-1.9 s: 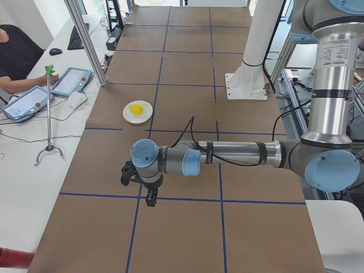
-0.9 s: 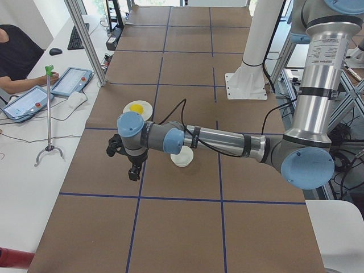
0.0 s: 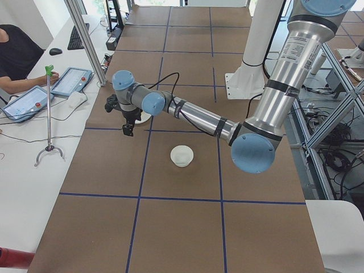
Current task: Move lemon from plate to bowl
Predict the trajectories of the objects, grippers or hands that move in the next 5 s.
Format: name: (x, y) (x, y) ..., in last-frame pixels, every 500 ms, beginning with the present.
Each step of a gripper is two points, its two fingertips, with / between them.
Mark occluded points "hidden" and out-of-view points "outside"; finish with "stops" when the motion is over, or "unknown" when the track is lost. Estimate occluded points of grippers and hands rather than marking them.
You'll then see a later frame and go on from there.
yellow lemon: hidden hidden hidden (136, 109) (136, 109) (136, 109) (136, 109) (136, 108) (149, 116) (162, 137) (172, 147)
robot's left gripper: (131, 131)/(138, 117) (131, 115)/(136, 103) (132, 107)/(135, 96) (134, 111)/(137, 100) (136, 115)/(139, 104) (138, 115)/(140, 105) (135, 114)/(137, 106) (138, 115)/(140, 107) (156, 128)/(157, 120) (168, 150)/(169, 141) (176, 156)/(177, 147)

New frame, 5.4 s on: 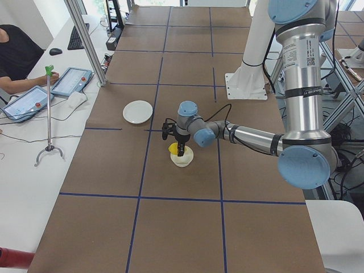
yellow lemon: (177, 149) (179, 152) (181, 155) (181, 156) (181, 156) (181, 156) hidden hidden hidden hidden hidden
robot's left gripper: (179, 156)/(179, 146) (182, 162)/(184, 148) (180, 160)/(184, 146) (165, 165)/(171, 150) (162, 181)/(167, 163) (161, 185)/(166, 166) (166, 202)/(168, 182) (165, 204)/(167, 184) (164, 200)/(167, 179) stops

